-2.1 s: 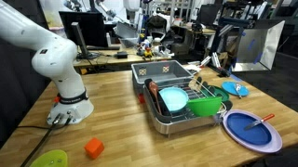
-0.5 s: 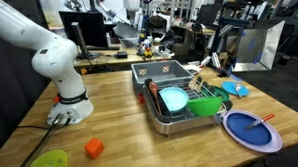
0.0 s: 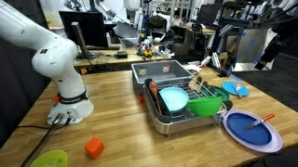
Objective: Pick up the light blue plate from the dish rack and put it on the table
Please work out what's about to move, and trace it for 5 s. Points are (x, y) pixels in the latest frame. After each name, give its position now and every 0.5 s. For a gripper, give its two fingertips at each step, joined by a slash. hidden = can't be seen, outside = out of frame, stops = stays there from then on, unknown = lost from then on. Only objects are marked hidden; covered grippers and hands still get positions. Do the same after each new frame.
gripper: (264, 57)/(259, 67) (262, 57)/(257, 67) (259, 59)/(252, 68) (235, 66)/(225, 74) (226, 67)/(216, 75) (225, 68)/(216, 76) (213, 72)/(201, 79) (198, 79)/(186, 85) (192, 85)/(181, 90) (191, 85)/(180, 92) (189, 87)/(178, 93)

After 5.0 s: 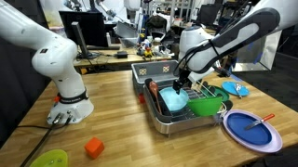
light blue plate: (174, 99) (174, 99) (174, 99) (174, 99) (173, 97) (173, 96) (176, 93) (176, 92) (175, 80) (179, 65) (189, 68)
green bowl: (204, 105) (204, 105) (204, 105) (204, 105) (204, 105) (204, 105) (204, 105) (205, 104) (209, 100) stops
gripper: (189, 87)/(178, 93) (186, 87)/(176, 93) (182, 88)/(177, 92) (182, 89)/(178, 91) (181, 90)/(180, 90) (182, 88)/(181, 89) (187, 86)/(186, 86) (188, 85)/(187, 86) (188, 76)/(188, 76) (194, 64)/(193, 64) (204, 70)/(203, 70)

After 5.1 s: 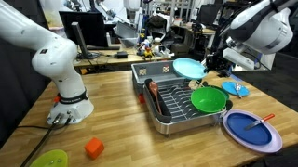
light blue plate: (190, 68) (198, 71) (199, 71) (208, 70) (232, 75) (242, 79) (246, 79) (256, 84) (262, 94) (268, 101) (270, 102)
gripper: (205, 72)/(205, 71) (215, 76)/(214, 75) (214, 76)/(214, 75) (224, 76)/(223, 75) (250, 83)/(249, 82) (259, 87)/(258, 87) (259, 87)/(259, 87) (276, 94)/(275, 93) (277, 103)/(276, 102) (282, 113)/(281, 112) (282, 112)/(279, 109)

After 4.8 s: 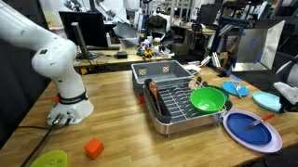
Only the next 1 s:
gripper: (282, 112)/(281, 111) (282, 108)/(276, 101) (286, 102)/(275, 90)

